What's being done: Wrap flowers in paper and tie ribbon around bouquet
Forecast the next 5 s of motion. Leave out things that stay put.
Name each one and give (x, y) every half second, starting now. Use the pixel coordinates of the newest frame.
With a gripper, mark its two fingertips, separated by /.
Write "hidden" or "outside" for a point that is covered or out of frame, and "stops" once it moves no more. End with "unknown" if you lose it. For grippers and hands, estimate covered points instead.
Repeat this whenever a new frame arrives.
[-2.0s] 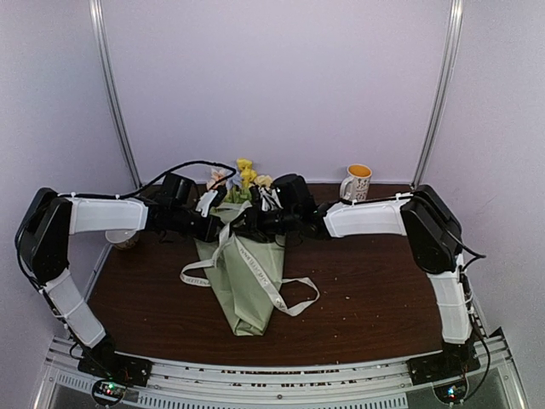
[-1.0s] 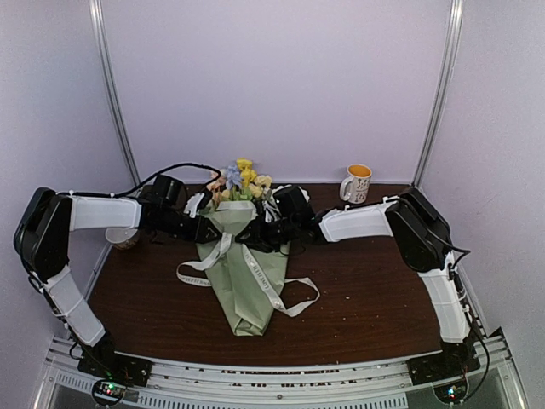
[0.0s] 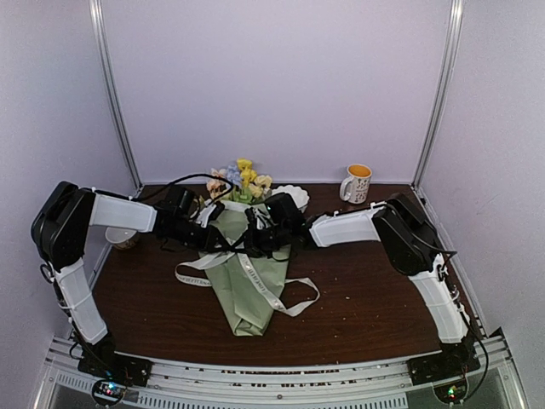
flower bouquet in green paper: (244, 246) (244, 246) (244, 246) (243, 246) (235, 246) (230, 246) stops
white printed ribbon: (248, 279) (247, 278) (247, 277) (247, 277) (249, 269) (253, 256) (246, 211) (233, 211) (231, 235) (232, 242) (227, 243)
robot's left gripper: (227, 248)/(230, 248) (208, 220)/(220, 217) (224, 234)/(234, 232) (233, 236)/(233, 236) (207, 234)/(207, 234) (188, 264)/(188, 264) (191, 260)/(191, 260) stops
robot's right gripper: (232, 250)/(232, 250) (232, 250)/(232, 250) (233, 250)/(233, 250) (234, 253)/(234, 253) (241, 240)/(241, 240) (246, 227)/(246, 227) (241, 159)/(241, 159) (221, 136)/(221, 136) (238, 189)/(243, 191) (256, 207)/(256, 207) (188, 174)/(188, 174)

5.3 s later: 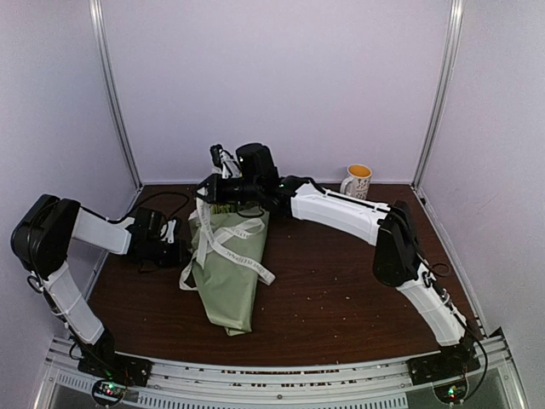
white printed ribbon: (222, 244) (230, 241) (231, 242) (232, 242) (234, 241) (238, 241) (240, 242) (236, 251) (232, 276) stops
robot's right gripper: (196, 190)/(197, 190) (246, 195)/(246, 195) (248, 203)/(265, 207) (254, 218)/(273, 220) (265, 232)/(266, 232) (276, 207)/(276, 207) (252, 204)/(252, 204) (222, 233)/(223, 232) (229, 284)/(243, 262) (239, 269)/(256, 252) (240, 274)/(248, 265)

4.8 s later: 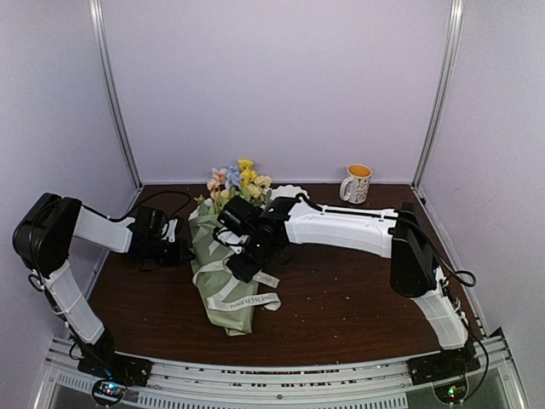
white printed ribbon: (232, 274) (233, 274) (240, 264) (239, 264) (231, 280) (230, 282) stops
robot's right gripper: (238, 276)/(251, 262) (247, 263)/(247, 263) (256, 225)/(256, 225) (241, 239)/(241, 239) (223, 294)/(232, 279) (247, 243)/(252, 241) (228, 278)/(233, 276) (220, 287)/(227, 284) (231, 269)/(231, 269) (234, 248)/(235, 247) (227, 289)/(232, 286)

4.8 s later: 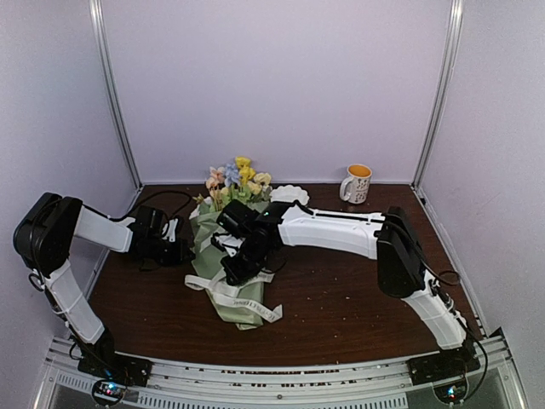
robot's right gripper: (230, 283)/(234, 280) (222, 291)/(229, 288) (226, 300)/(226, 300) (236, 263)/(236, 263) (228, 302)/(237, 289) (222, 309)/(228, 286) (229, 312)/(232, 294) (230, 295)/(234, 281) (232, 278)/(232, 278) (257, 220)/(257, 220) (247, 241)/(247, 241)

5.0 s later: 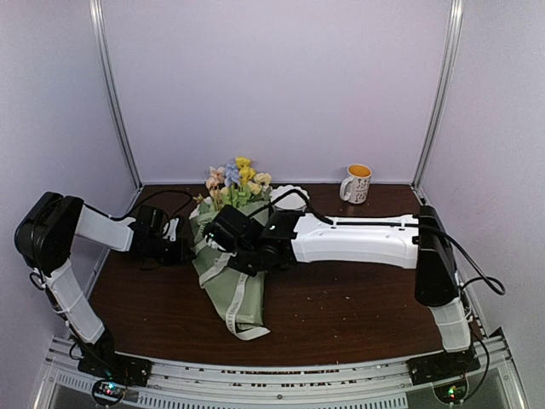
robot's left gripper: (195, 258)/(195, 258) (195, 258)/(195, 258) (195, 257)/(195, 257) (195, 258)/(195, 258) (195, 258)/(195, 258) (195, 257)/(195, 257) (195, 257)/(195, 257) (178, 255)/(190, 254) (213, 247)/(226, 250) (230, 239)/(241, 240) (231, 236)/(243, 237)
robot's right gripper: (246, 245)/(246, 245) (244, 303)/(250, 290) (244, 294)/(253, 278) (251, 271)/(263, 268) (237, 281)/(251, 279) (242, 270)/(242, 270) (248, 248)/(248, 248) (244, 256)/(244, 256) stops

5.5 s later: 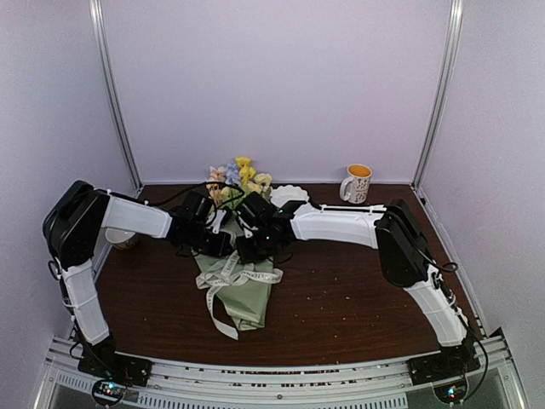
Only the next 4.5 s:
flower bouquet in green paper: (237, 243) (237, 243) (238, 243) (239, 243) (239, 243) (242, 242) (249, 238) (254, 235) (245, 234) (239, 234)
white printed ribbon: (233, 274) (238, 251) (239, 237) (234, 235) (229, 233) (236, 237) (265, 251) (284, 260) (258, 247) (250, 239)
robot's left gripper: (232, 251)/(232, 251) (204, 252)/(204, 252) (182, 259)/(182, 259) (167, 253)/(167, 253) (164, 236)/(164, 236) (162, 237)/(162, 237) (127, 261)/(127, 261) (125, 269)/(125, 269) (105, 228)/(105, 228) (130, 216)/(130, 216)
robot's right gripper: (246, 257)/(246, 257) (270, 209)/(270, 209) (279, 178)/(279, 178) (273, 168)/(273, 168) (253, 157)/(253, 157) (255, 156)/(255, 156) (403, 242)/(403, 242) (404, 247)/(404, 247) (382, 188)/(382, 188) (322, 165)/(322, 165)

